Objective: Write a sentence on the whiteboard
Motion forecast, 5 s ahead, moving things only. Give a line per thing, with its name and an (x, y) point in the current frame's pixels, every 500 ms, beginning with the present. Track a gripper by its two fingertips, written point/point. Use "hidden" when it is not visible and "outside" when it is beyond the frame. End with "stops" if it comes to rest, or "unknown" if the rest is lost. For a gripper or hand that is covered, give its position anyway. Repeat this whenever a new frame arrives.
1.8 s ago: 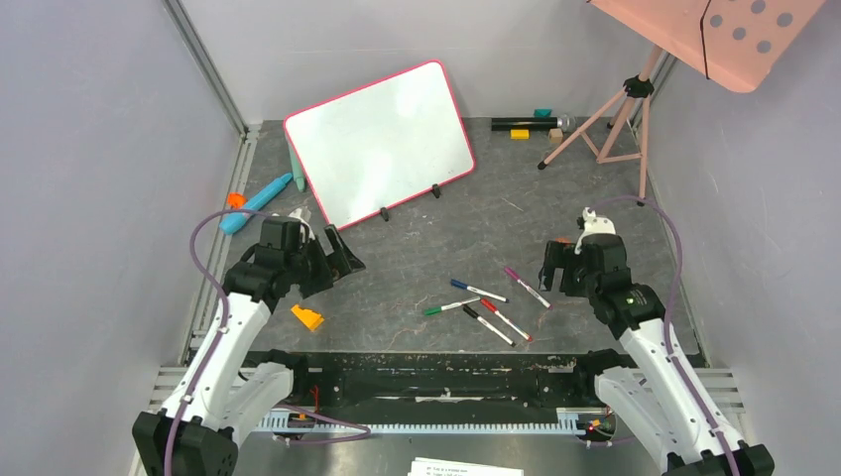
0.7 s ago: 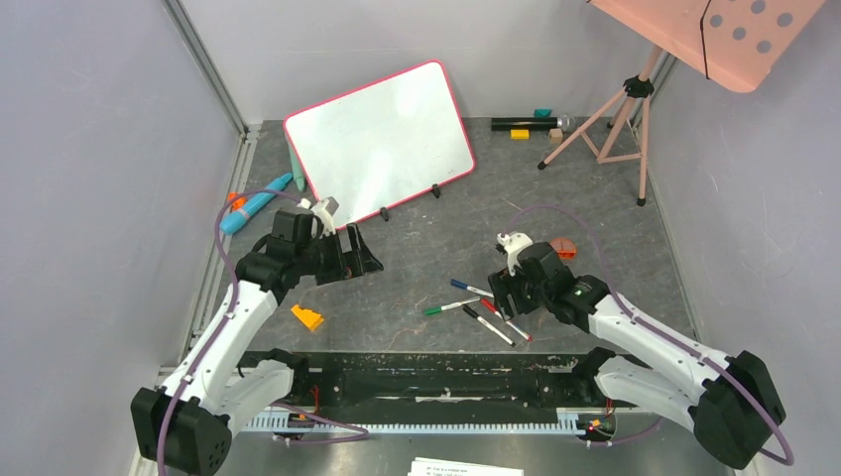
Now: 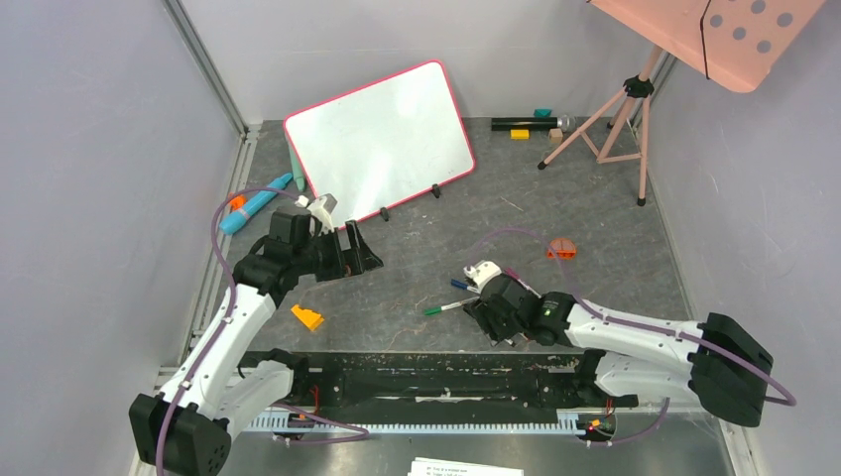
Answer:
green marker with white barrel: (453, 305) (449, 297) (445, 288) (444, 283) (444, 283) (444, 283) (439, 274) (430, 260) (417, 259) (406, 266) (407, 266)
green marker cap: (432, 310) (428, 302) (423, 291) (421, 284) (420, 283) (420, 283) hidden (406, 238) (399, 241) (389, 246) (390, 246)
black-capped marker: (489, 325) (483, 321) (466, 312) (459, 305) stops
robot's left gripper: (351, 269)/(380, 262) (353, 269)/(382, 263) (353, 269)/(382, 263) (352, 269)/(381, 263) (352, 269)/(381, 263) (350, 269)/(380, 263) (350, 271)/(380, 264) (355, 271)/(384, 264) (381, 254)/(401, 241) stops
robot's right gripper: (484, 330)/(500, 317) (486, 328)/(493, 322) (462, 309)/(464, 308) (455, 301)/(467, 288) (436, 274)/(444, 264) (439, 283)/(444, 274) (437, 277)/(437, 277) (432, 256)/(432, 256) (411, 257)/(411, 257) (401, 261)/(401, 261) (405, 261)/(405, 261)

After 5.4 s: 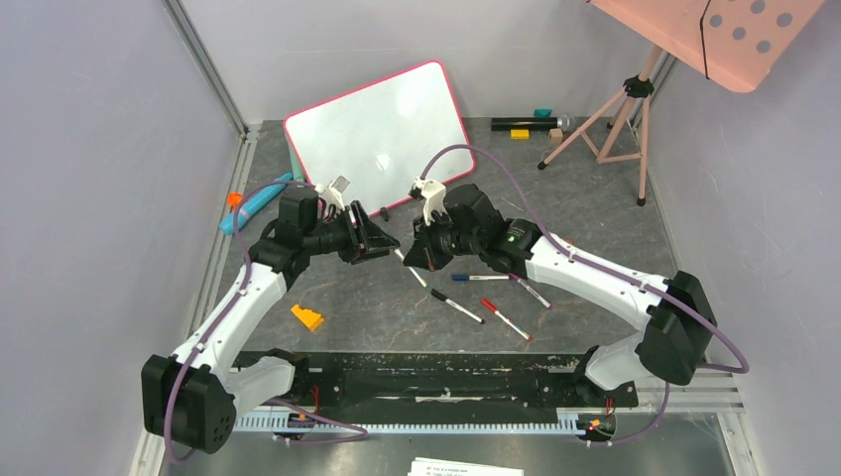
green marker with white barrel: (409, 266) (411, 268) (410, 271) (410, 257) (415, 219) (418, 198) (419, 200) (419, 202) (419, 204) (432, 215) (451, 230)
green marker cap: (392, 246) (393, 249) (393, 251) (394, 239) (397, 206) (396, 185) (396, 186) (396, 188) (396, 191) (385, 191) (372, 198)
robot's left gripper: (388, 250)/(398, 243) (390, 250)/(396, 245) (393, 247)/(393, 247) (393, 235)/(393, 235) (397, 198)/(397, 198) (397, 179)/(397, 178) (396, 179)/(396, 179) (395, 182)/(395, 181) (395, 186)/(395, 185) (395, 186)/(395, 186) (370, 191)/(370, 191)
robot's right gripper: (406, 260)/(406, 260) (407, 264)/(407, 264) (408, 268)/(408, 268) (400, 264)/(422, 249) (412, 234)/(429, 227) (412, 204)/(421, 206) (406, 199)/(412, 202) (409, 199)/(414, 202) (410, 203)/(414, 205) (410, 205)/(410, 205) (454, 237)/(454, 238)

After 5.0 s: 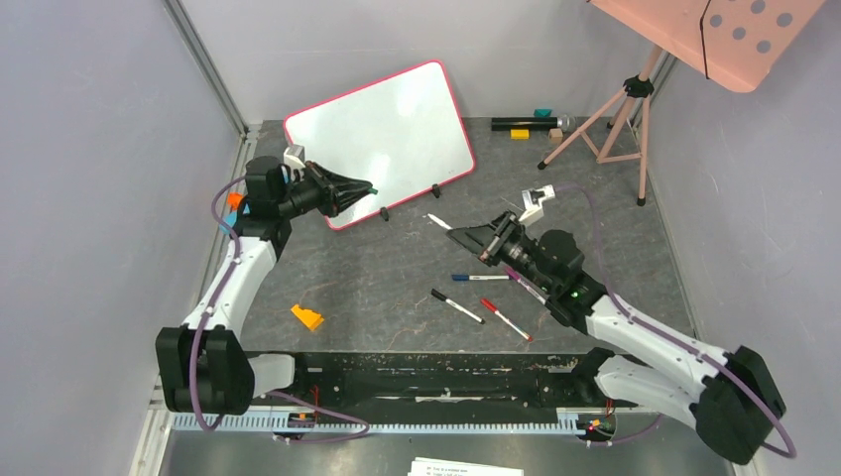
green marker with white barrel: (449, 229) (468, 239) (494, 243) (507, 239) (507, 238) (503, 234) (495, 222) (479, 197) (460, 168) (476, 164) (480, 162)
green marker cap: (372, 191) (377, 267) (417, 297) (439, 287) stops
robot's left gripper: (371, 187)/(371, 186) (376, 261)/(376, 261) (416, 295)/(416, 295) (440, 281)/(445, 278) (416, 286)/(445, 270) (371, 268)/(404, 258) (342, 264)/(377, 261) (328, 251)/(358, 241) (333, 230)/(356, 215) (296, 183)/(316, 164) (293, 175)/(311, 160)
robot's right gripper: (448, 234)/(448, 234) (465, 239)/(466, 239) (489, 242)/(491, 242) (505, 236)/(506, 235) (502, 236)/(504, 236) (499, 231)/(500, 231) (492, 219)/(493, 218) (456, 192)/(457, 192) (446, 165)/(447, 164) (471, 164)/(473, 164) (477, 163)/(479, 163)

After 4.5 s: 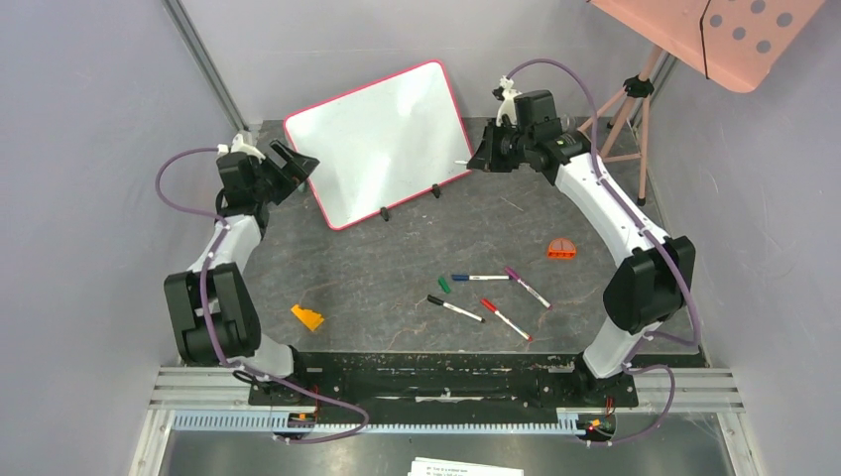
red-framed whiteboard: (381, 143) (381, 143) (381, 143) (381, 143) (381, 143) (381, 145) (390, 155) (403, 169) (411, 179) (420, 189) (424, 195)
robot's left gripper: (295, 181)/(315, 161) (294, 174)/(312, 161) (303, 171)/(320, 160) (315, 162)/(326, 156) (322, 157)/(326, 155) (327, 154)/(327, 154) (336, 163)/(336, 163) (345, 182)/(344, 182) (350, 192)/(350, 192) (359, 201)/(359, 201) (364, 203)/(364, 203)

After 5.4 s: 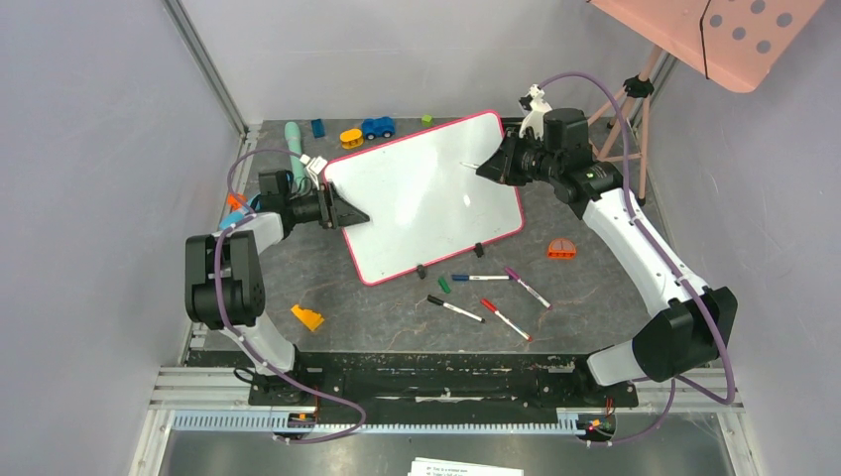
robot's left gripper: (363, 218)/(369, 219) (355, 220)/(367, 219) (322, 217)/(343, 216) (292, 227)/(320, 215) (287, 226)/(311, 207) (280, 215)/(299, 191) (271, 201)/(288, 176) (280, 188)/(297, 167) (301, 183)/(315, 168) (313, 191)/(325, 179) (326, 197)/(334, 187)

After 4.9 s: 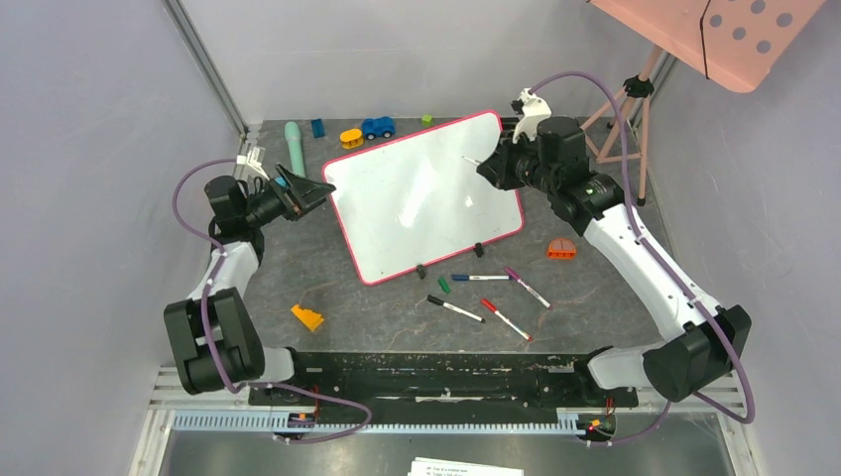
robot's left gripper: (324, 197)/(333, 187) (325, 192)/(333, 183) (324, 183)/(334, 175) (339, 199)/(346, 190) (343, 198)/(349, 195) (346, 199)/(349, 200) (347, 207)/(350, 205) (348, 214)/(355, 210) (350, 208)/(355, 209) (352, 210)/(355, 211) (356, 225)/(358, 226)

